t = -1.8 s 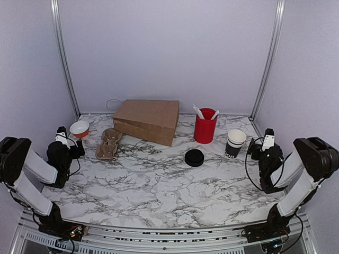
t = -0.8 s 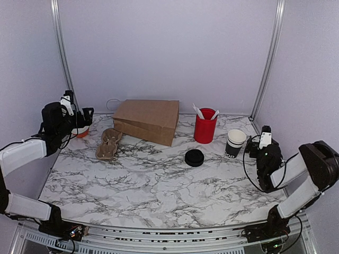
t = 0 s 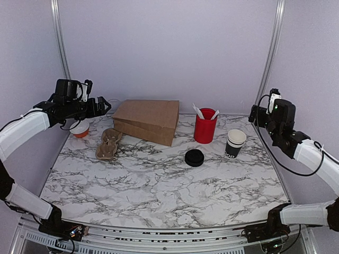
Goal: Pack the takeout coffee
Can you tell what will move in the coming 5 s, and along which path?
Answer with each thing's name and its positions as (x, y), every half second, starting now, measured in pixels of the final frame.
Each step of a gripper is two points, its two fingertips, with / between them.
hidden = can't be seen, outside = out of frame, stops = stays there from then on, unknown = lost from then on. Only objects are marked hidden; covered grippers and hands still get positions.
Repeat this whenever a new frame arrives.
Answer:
black paper coffee cup: (235, 142) (235, 142) (235, 142) (235, 142) (236, 142) (237, 140) (238, 137) (241, 131) (242, 123) (227, 126) (187, 145)
robot's left gripper: (93, 111)/(110, 106) (95, 114)/(113, 110) (89, 115)/(109, 113) (83, 115)/(102, 111) (83, 113)/(102, 109) (85, 113)/(104, 110) (87, 114)/(105, 111) (88, 114)/(106, 111) (89, 116)/(107, 113) stops
robot's right gripper: (252, 108)/(273, 113) (237, 115)/(256, 118) (226, 130)/(240, 129) (228, 135)/(237, 134) (229, 137)/(233, 137) (231, 135)/(231, 135) (230, 130)/(230, 130) (231, 125)/(231, 125) (237, 112)/(237, 112) (218, 118)/(218, 118) (173, 141)/(173, 141)

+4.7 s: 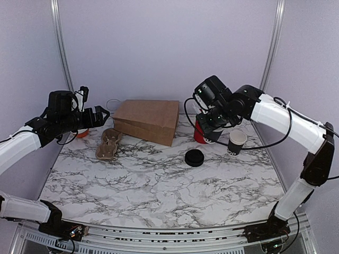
black paper coffee cup: (215, 132) (174, 151) (159, 159) (158, 162) (156, 166) stops
robot's left gripper: (91, 117)/(109, 114) (91, 117)/(109, 114) (91, 117)/(108, 114) (91, 117)/(108, 114) (92, 118)/(110, 114) (111, 122)/(127, 119) (111, 123)/(128, 118) (103, 115)/(121, 110) (100, 116)/(118, 113) (97, 116)/(115, 114) (96, 116)/(114, 114)
robot's right gripper: (205, 123)/(205, 123) (159, 152)/(159, 152) (149, 159)/(149, 159) (142, 161)/(148, 156) (143, 152)/(160, 140) (181, 153)/(200, 145) (192, 151)/(209, 147) (189, 154)/(204, 150) (186, 150)/(201, 147) (185, 152)/(201, 149) (186, 155)/(201, 151)

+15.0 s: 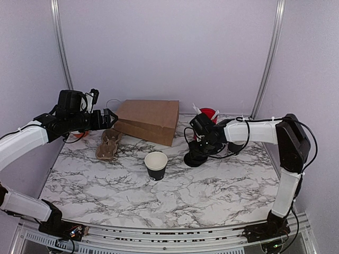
black plastic cup lid: (198, 156) (197, 156) (195, 156) (195, 156) (194, 156) (195, 156) (197, 156) (195, 151) (180, 145) (158, 152) (159, 156)
robot's left gripper: (100, 121)/(117, 118) (106, 124)/(122, 120) (111, 127)/(126, 122) (111, 128)/(126, 122) (111, 128)/(127, 123) (111, 128)/(127, 123) (111, 128)/(127, 123) (111, 128)/(127, 123) (110, 130)/(126, 125) (103, 132)/(119, 125) (103, 134)/(119, 127)
robot's right gripper: (191, 154)/(205, 152) (191, 155)/(204, 154) (189, 153)/(203, 153) (191, 154)/(206, 153) (187, 155)/(203, 153) (189, 156)/(203, 154) (191, 155)/(204, 153) (191, 149)/(205, 147) (171, 145)/(186, 140) (153, 153)/(167, 144) (152, 158)/(165, 149)

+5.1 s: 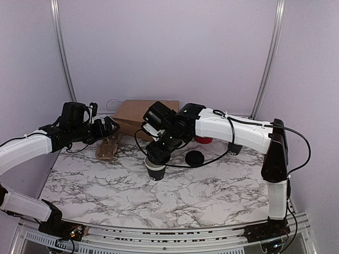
robot's left gripper: (103, 134)/(119, 126) (103, 133)/(118, 126) (103, 133)/(118, 126) (103, 134)/(118, 126) (104, 133)/(118, 125) (103, 134)/(118, 126) (103, 134)/(118, 126) (103, 135)/(118, 127) (104, 136)/(119, 127) (121, 151)/(133, 145) (134, 158)/(142, 155)
robot's right gripper: (152, 158)/(165, 148) (151, 159)/(163, 149) (150, 161)/(162, 151) (149, 157)/(162, 147) (150, 159)/(162, 149) (149, 160)/(162, 150) (150, 161)/(163, 151) (150, 163)/(163, 153) (149, 163)/(162, 153) (147, 164)/(160, 154) (146, 163)/(158, 154)

